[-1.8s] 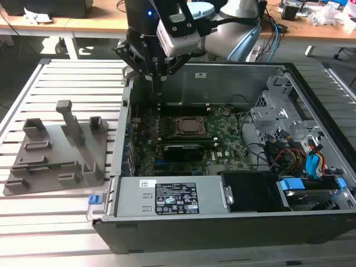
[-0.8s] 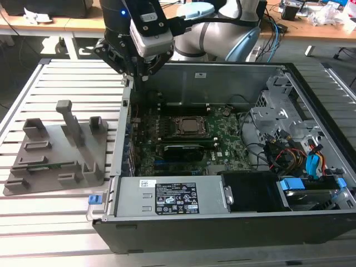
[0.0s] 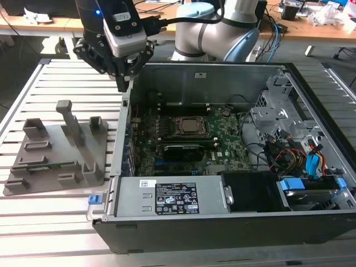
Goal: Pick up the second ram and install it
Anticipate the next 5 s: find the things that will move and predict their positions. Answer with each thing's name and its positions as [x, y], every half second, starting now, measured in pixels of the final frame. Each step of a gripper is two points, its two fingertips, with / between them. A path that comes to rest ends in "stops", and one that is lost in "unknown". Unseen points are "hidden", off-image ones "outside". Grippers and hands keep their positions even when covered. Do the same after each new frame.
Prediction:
black robot gripper: [120, 91]/[124, 91] [106, 91]/[110, 91] [98, 91]/[102, 91] [91, 91]/[95, 91] [87, 91]/[91, 91] [81, 91]/[85, 91] [73, 91]/[77, 91] [64, 92]/[68, 92] [56, 92]/[61, 92] [50, 92]/[55, 92] [44, 92]/[48, 92]

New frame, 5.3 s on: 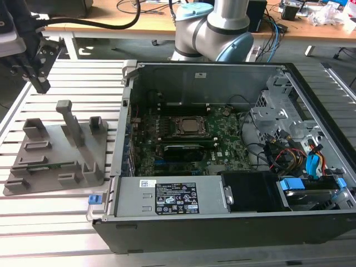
black robot gripper: [40, 92]/[44, 92] [31, 93]/[36, 93] [26, 93]/[30, 93] [24, 93]/[28, 93] [22, 96]/[27, 96] [20, 99]/[25, 99] [18, 102]/[23, 102] stops

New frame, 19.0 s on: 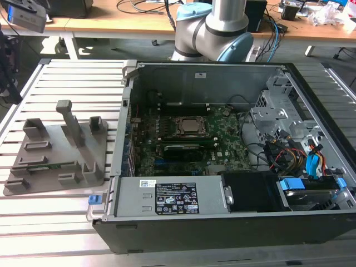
black robot gripper: [15, 103]/[19, 100] [15, 103]/[19, 100] [15, 103]/[18, 100] [14, 103]/[18, 100] [14, 103]/[17, 100] [12, 106]/[18, 98] [11, 110]/[19, 98] [14, 114]/[21, 102] [16, 117]/[23, 105] [17, 118]/[24, 107] [18, 120]/[25, 108]

